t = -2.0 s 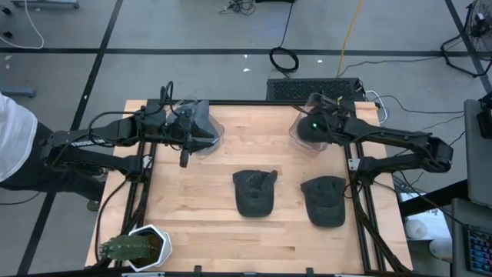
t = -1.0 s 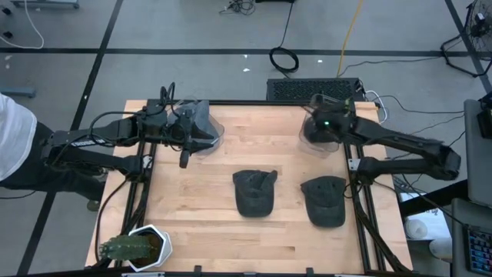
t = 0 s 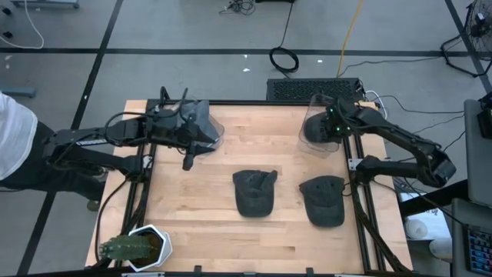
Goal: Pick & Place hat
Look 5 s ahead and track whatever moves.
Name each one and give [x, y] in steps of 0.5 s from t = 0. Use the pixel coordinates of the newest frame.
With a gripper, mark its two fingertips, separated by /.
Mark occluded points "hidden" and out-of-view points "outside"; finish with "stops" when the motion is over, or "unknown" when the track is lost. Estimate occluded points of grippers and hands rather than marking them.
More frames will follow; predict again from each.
black baseball cap: [321, 126] [309, 135] [301, 143] [297, 145] [289, 141] [281, 137] [281, 137] [282, 138] [282, 138] [282, 137] [283, 134]
clear plastic container: [323, 126] [311, 132] [303, 140] [298, 145] [290, 140] [281, 135] stops
robot's right gripper: [321, 136]/[332, 134] [307, 130]/[307, 130] [306, 159]/[306, 159] [305, 142]/[305, 142] [296, 139]/[296, 139] [291, 141]/[291, 141] [292, 138]/[292, 133] [288, 131]/[294, 118] [287, 141]/[287, 141] [286, 147]/[286, 147] [282, 133]/[282, 133]

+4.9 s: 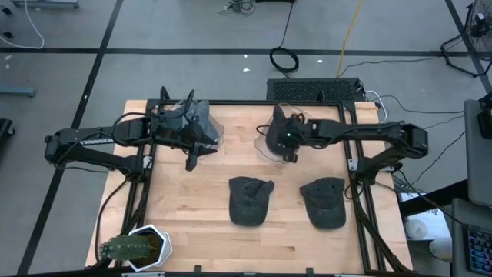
black baseball cap: [283, 134] [284, 134] [284, 135] [284, 135] [285, 135] [286, 135] [290, 141] [294, 142] stops
clear plastic container: [283, 134] [283, 134] [283, 134] [283, 134] [283, 133] [284, 135] [290, 143] [294, 144] stops
robot's right gripper: [283, 138]/[283, 138] [284, 134]/[284, 134] [286, 132]/[286, 132] [281, 138]/[281, 138] [280, 142]/[280, 142] [283, 132]/[283, 132] [289, 145]/[289, 145] [285, 131]/[285, 131] [296, 193]/[291, 184] [324, 243]/[320, 230] [331, 229]/[330, 221]

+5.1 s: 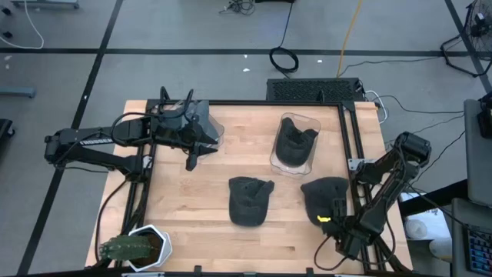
black baseball cap: [325, 202] [325, 209] [318, 212] [318, 212] [320, 214] [316, 217] [297, 202] [288, 178] [291, 154] [293, 147] [293, 150]
robot's right gripper: [332, 231]/[331, 222] [328, 232]/[328, 224] [317, 232]/[317, 224] [313, 202]/[314, 189] [313, 205]/[312, 193] [312, 207]/[312, 207] [300, 204]/[300, 204] [285, 140]/[285, 140] [294, 130]/[294, 130] [297, 139]/[297, 139] [293, 145]/[293, 145]

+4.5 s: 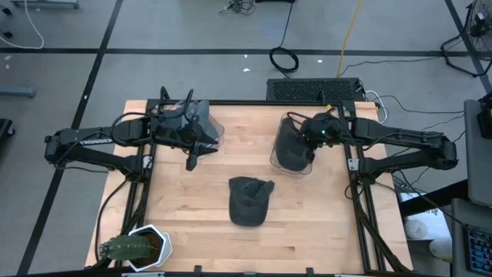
black baseball cap: [294, 143] [295, 143] [295, 143] [295, 143] [295, 143] [301, 144] [303, 147] stops
clear plastic container: [295, 145] [296, 145] [296, 145] [296, 145] [296, 145] [303, 145] [305, 147] stops
black baseball cap: [293, 147] [293, 150] [293, 152] [293, 152] [294, 152] [300, 152] [303, 153] stops
robot's right gripper: [297, 139]/[297, 139] [293, 145]/[293, 145] [291, 147]/[294, 142] [286, 141]/[290, 130] [277, 142]/[277, 141] [285, 139]/[285, 139] [286, 143]/[286, 143] [275, 155]/[275, 155] [267, 196]/[264, 187] [263, 211]/[260, 198] [257, 230]/[252, 218]

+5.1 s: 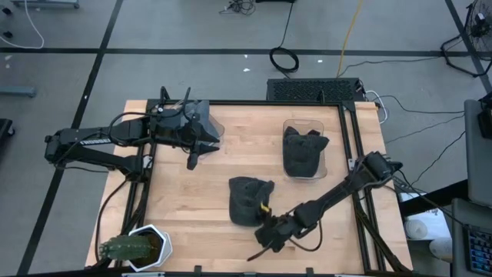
black baseball cap: [302, 150] [302, 150] [302, 150] [302, 150] [302, 150] [302, 150] [302, 150] [302, 150] [305, 149] [310, 148] [313, 148]
clear plastic container: [304, 150] [304, 150] [304, 150] [304, 150] [304, 150] [304, 150] [304, 150] [304, 150] [307, 149] [312, 147] [315, 146]
dark gray baseball cap: [250, 200] [246, 185] [242, 169] [246, 163] [255, 162] [267, 158] [282, 153] [296, 148] [304, 144] [308, 141] [309, 141]
robot's right gripper: [256, 233]/[251, 221] [252, 213]/[249, 202] [252, 191]/[252, 185] [250, 181]/[250, 181] [271, 173]/[271, 173] [279, 160]/[279, 160] [284, 169]/[284, 169] [328, 140]/[328, 140] [320, 152]/[320, 152] [320, 143]/[320, 143] [325, 145]/[325, 145]

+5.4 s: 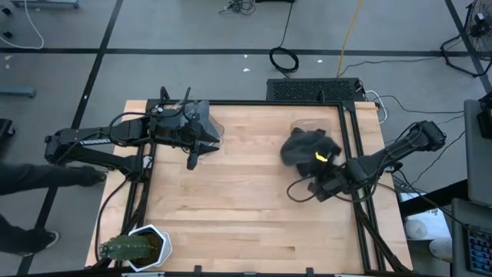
black baseball cap: [311, 150] [260, 175] [260, 172] [260, 170] [261, 169] [261, 169] hidden hidden hidden hidden hidden
clear plastic container: [312, 148] [263, 173] [264, 171] [265, 168] stops
black baseball cap: [311, 155] [262, 182] [263, 178] [264, 175] [264, 174] [264, 174] hidden hidden hidden hidden hidden
dark gray baseball cap: [305, 149] [260, 171] [261, 168] [262, 165] stops
robot's right gripper: [312, 164]/[312, 164] [283, 173]/[283, 173] [285, 161]/[285, 161] [281, 172]/[281, 172] [281, 182]/[281, 180] [281, 186]/[283, 173] [273, 177]/[273, 175] [268, 181]/[268, 181] [268, 180]/[268, 180] [291, 165]/[291, 165] [300, 158]/[300, 158]

